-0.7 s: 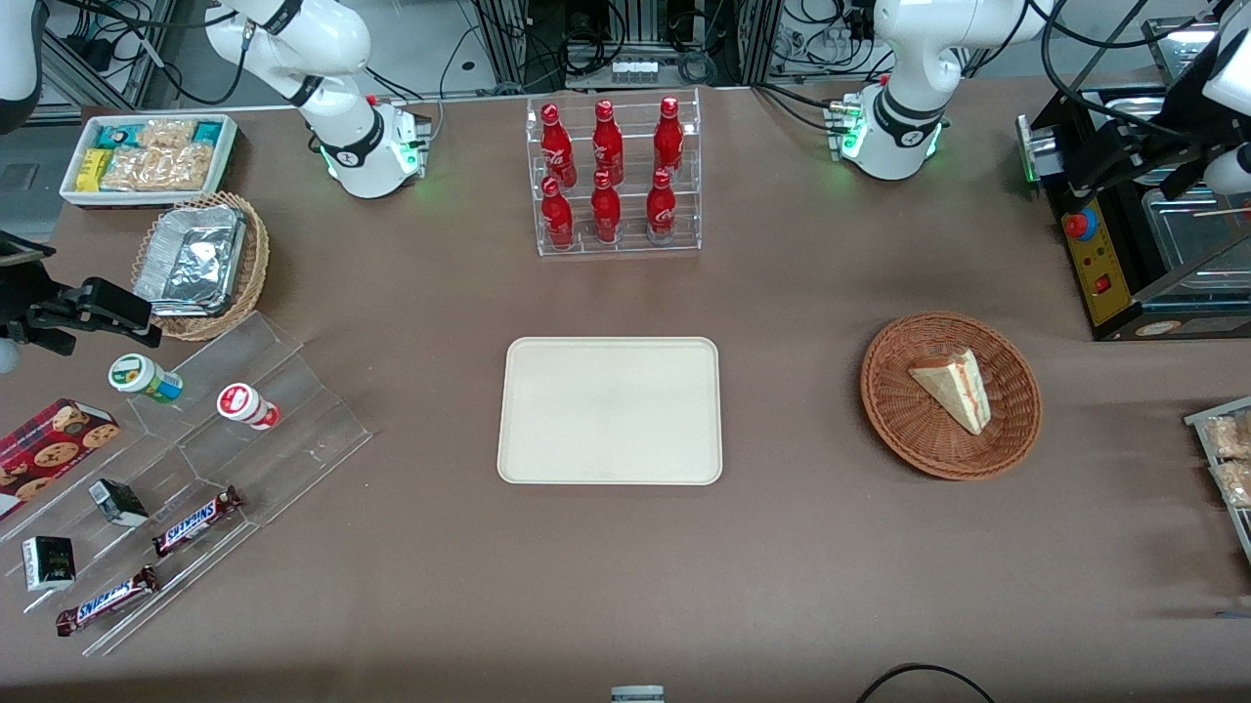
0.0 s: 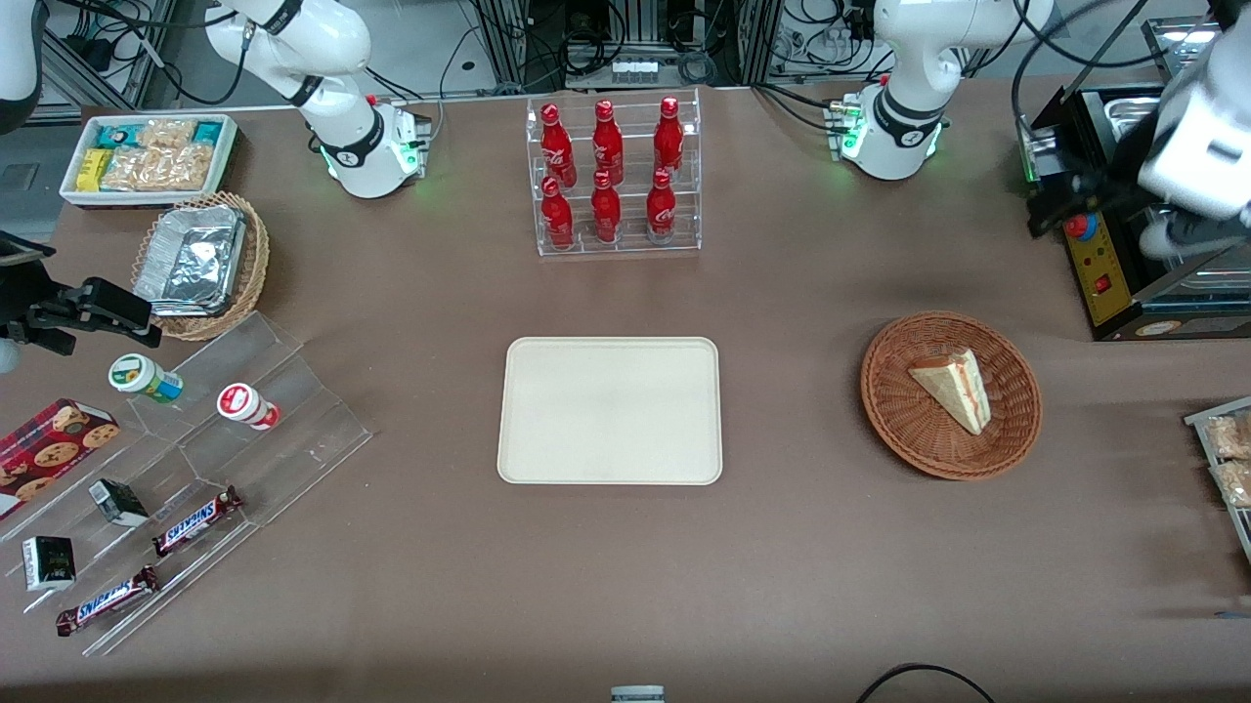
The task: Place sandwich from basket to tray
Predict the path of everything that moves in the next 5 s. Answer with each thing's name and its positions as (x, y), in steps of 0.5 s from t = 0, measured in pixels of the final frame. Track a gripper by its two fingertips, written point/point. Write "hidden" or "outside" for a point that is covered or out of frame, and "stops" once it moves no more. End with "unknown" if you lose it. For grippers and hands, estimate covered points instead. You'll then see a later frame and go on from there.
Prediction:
triangular sandwich: (954, 387) (954, 387) (954, 387) (954, 388) (954, 391) (954, 391) (953, 390) (911, 375) (800, 355) (701, 382) (660, 396)
gripper: (1037, 232)/(1118, 214) (1044, 332)/(1096, 292) (1017, 369)/(1044, 323) (977, 368)/(996, 325) (946, 375)/(970, 337) (941, 380)/(969, 343) (950, 385)/(963, 367) (922, 346)/(934, 336) (787, 313)/(803, 307) (686, 354)/(701, 351) (652, 367)/(667, 364)

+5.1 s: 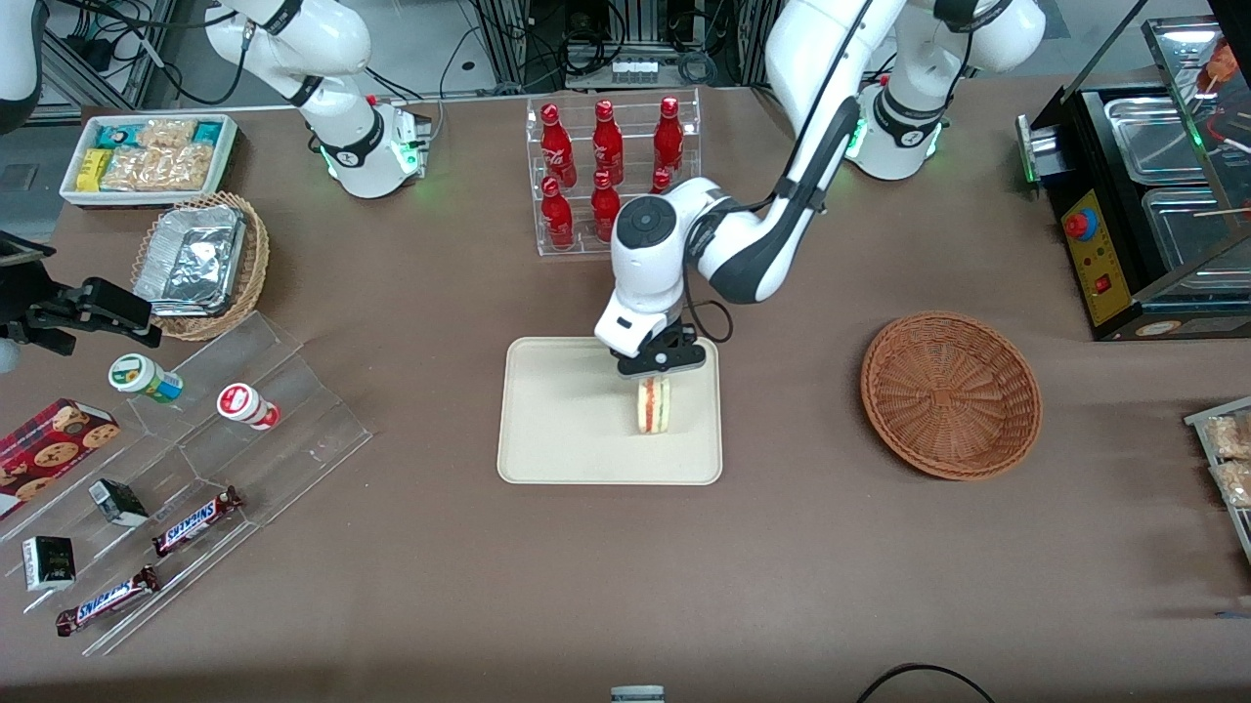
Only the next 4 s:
gripper: (647, 370)/(660, 367) (650, 383)/(658, 381) (635, 393)/(671, 386) (644, 367)/(702, 350) (708, 307)/(775, 283) (821, 254)/(896, 228) (986, 231)/(1067, 207) (1028, 233)/(1106, 209) (1025, 239)/(1105, 222)

